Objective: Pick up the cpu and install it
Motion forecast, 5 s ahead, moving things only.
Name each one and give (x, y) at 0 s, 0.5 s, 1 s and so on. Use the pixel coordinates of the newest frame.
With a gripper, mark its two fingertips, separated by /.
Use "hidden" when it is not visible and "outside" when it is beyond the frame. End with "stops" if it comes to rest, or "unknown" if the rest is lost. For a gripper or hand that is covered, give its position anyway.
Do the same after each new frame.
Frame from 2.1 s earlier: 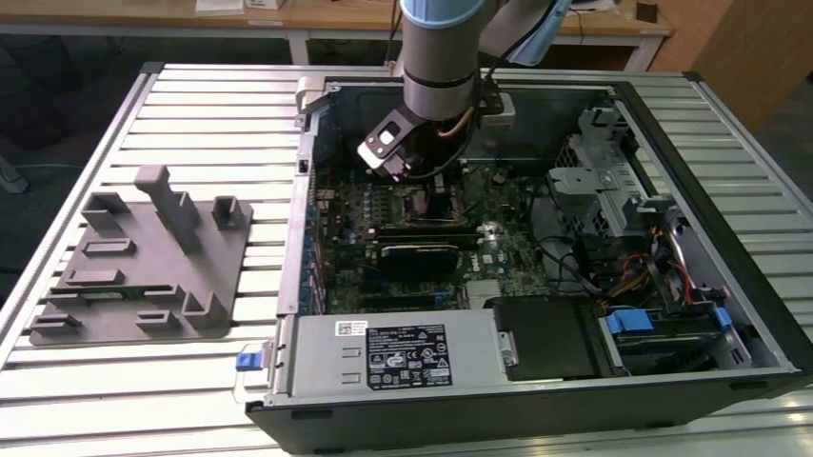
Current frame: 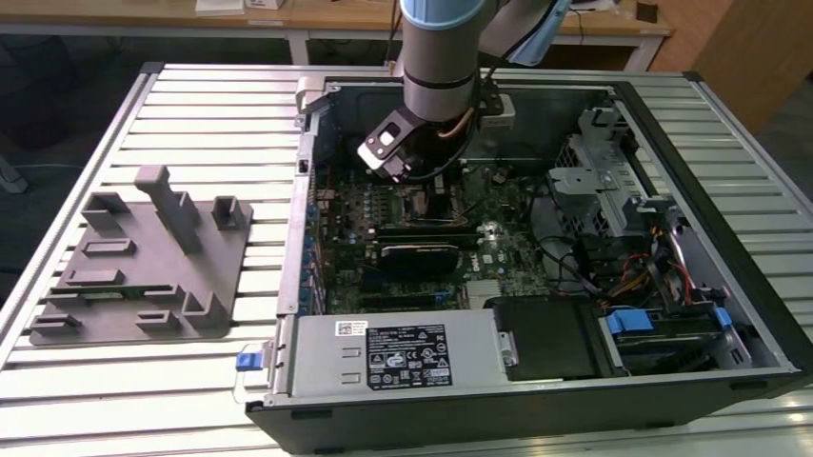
gripper: (432, 218)/(429, 195) (432, 218)/(429, 195) (432, 219)/(430, 193) (432, 219)/(429, 192) (433, 216)/(430, 189) (433, 213)/(430, 187) (433, 213)/(430, 186) (433, 210)/(431, 192) (432, 205)/(431, 197) stops

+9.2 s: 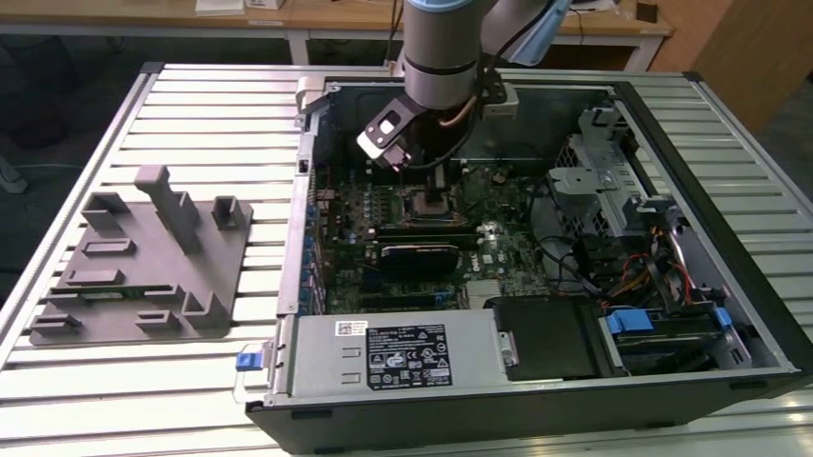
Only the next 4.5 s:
gripper: (432, 200)/(432, 199) (433, 193)/(433, 193) (434, 186)/(434, 186) (435, 179)/(435, 179) (436, 174)/(436, 174) (436, 171)/(436, 171) (436, 171)/(436, 171) (436, 171)/(436, 171) (439, 171)/(439, 170) (444, 171)/(444, 170)

